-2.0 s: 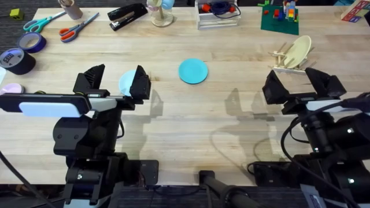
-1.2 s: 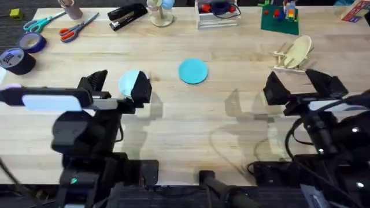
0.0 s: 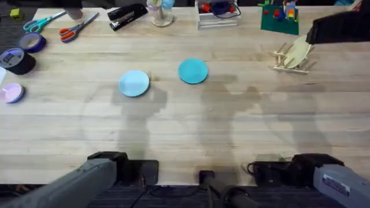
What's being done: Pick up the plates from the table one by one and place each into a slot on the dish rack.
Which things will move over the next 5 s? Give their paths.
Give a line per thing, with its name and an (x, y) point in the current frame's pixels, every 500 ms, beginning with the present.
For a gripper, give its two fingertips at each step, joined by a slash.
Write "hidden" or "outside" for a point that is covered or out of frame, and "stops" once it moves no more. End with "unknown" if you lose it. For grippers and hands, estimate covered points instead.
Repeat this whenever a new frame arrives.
robot's left gripper: outside (80, 1)/(87, 1) (84, 10)/(84, 10) (126, 21)/(126, 21) (163, 43)/(163, 43) (174, 57)/(175, 57) (183, 65)/(183, 65) (184, 62)/(184, 62) (186, 67)/(186, 67) stops
robot's right gripper: (313, 38)/(359, 37) (309, 36)/(353, 36) (309, 36)/(353, 36) (309, 36)/(353, 35) (309, 36)/(353, 35) (309, 36)/(353, 35) (309, 36)/(353, 35) (309, 36)/(353, 36) (309, 37)/(353, 37) (300, 36)/(339, 38) (246, 29)/(275, 34)

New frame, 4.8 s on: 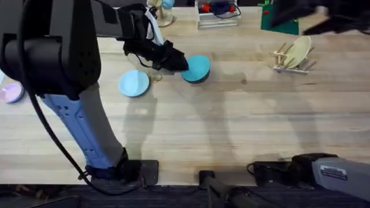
teal plate: (195, 68) (195, 68) (195, 68) (195, 68) (195, 68) (195, 68) (209, 64) (246, 54) (282, 44) (320, 46) (345, 48)
robot's left gripper: (187, 67)/(187, 67) (187, 67)/(187, 67) (187, 67)/(187, 67) (187, 67)/(187, 67) (187, 67)/(187, 67) (187, 67)/(187, 67) (186, 68)/(186, 68) (175, 44)/(175, 44) (149, 35)/(149, 35) (129, 27)/(129, 27) (109, 34)/(145, 37)
robot's right gripper: (272, 25)/(305, 31) (215, 41)/(241, 45) (199, 59)/(221, 63) (194, 61)/(213, 67) (192, 60)/(211, 66) (203, 62)/(203, 62) (203, 65)/(203, 65) (221, 56)/(221, 56) (286, 38)/(287, 38) (353, 42)/(353, 42) (365, 42)/(365, 42)

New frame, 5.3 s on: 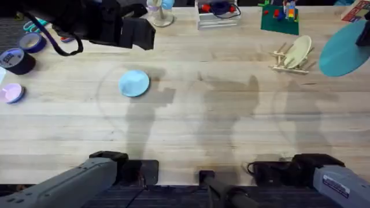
teal plate: (347, 48) (359, 50) (368, 46) (369, 43) (369, 42) (369, 42) (367, 40) (360, 41) (353, 41) (346, 41) (340, 41)
robot's right gripper: (368, 42)/(368, 42) outside outside outside outside outside outside outside (368, 33)/(368, 33) (366, 34)/(366, 34) (357, 31)/(357, 31)

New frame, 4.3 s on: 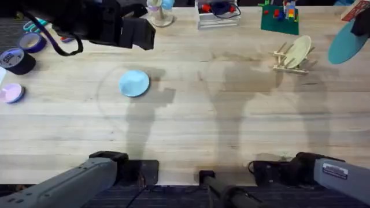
teal plate: (349, 41) (342, 41) (335, 41) (327, 43) (321, 47) (317, 45) (317, 43) (316, 42) stops
robot's right gripper: (365, 33)/(365, 33) (363, 31)/(363, 31) (350, 31)/(350, 31) (340, 36)/(340, 36) (333, 40)/(333, 40) (329, 37)/(329, 37) (329, 34)/(329, 34) (326, 35)/(326, 35) stops

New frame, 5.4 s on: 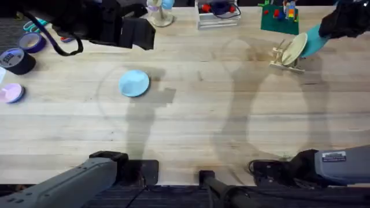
teal plate: (314, 40) (318, 40) (322, 40) (325, 39) (323, 41) (321, 42) (315, 47) (311, 50) (308, 52) (304, 53) (303, 54)
robot's right gripper: (325, 36)/(325, 36) (327, 36)/(327, 36) (334, 31)/(334, 31) (338, 32)/(338, 32) (336, 34)/(336, 34) (335, 34)/(335, 34) (333, 36)/(333, 36) (321, 41)/(322, 41) (313, 48)/(313, 48) stops

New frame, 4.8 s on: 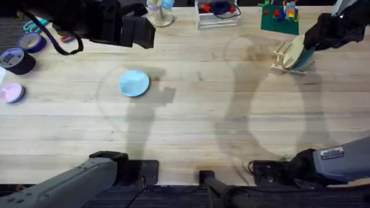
robot's left gripper: (109, 38)/(144, 42) (109, 38)/(144, 42) (109, 38)/(144, 42) (109, 38)/(144, 42) (115, 46)/(137, 48) (122, 51)/(122, 51) (109, 60)/(109, 60) (120, 71)/(120, 71) (121, 77)/(121, 77) (120, 76)/(120, 76) (124, 80)/(124, 80)
robot's right gripper: (311, 48)/(315, 48) (310, 47)/(315, 48) (341, 25)/(350, 26) (367, 30)/outside (369, 35)/outside (367, 38)/outside stops

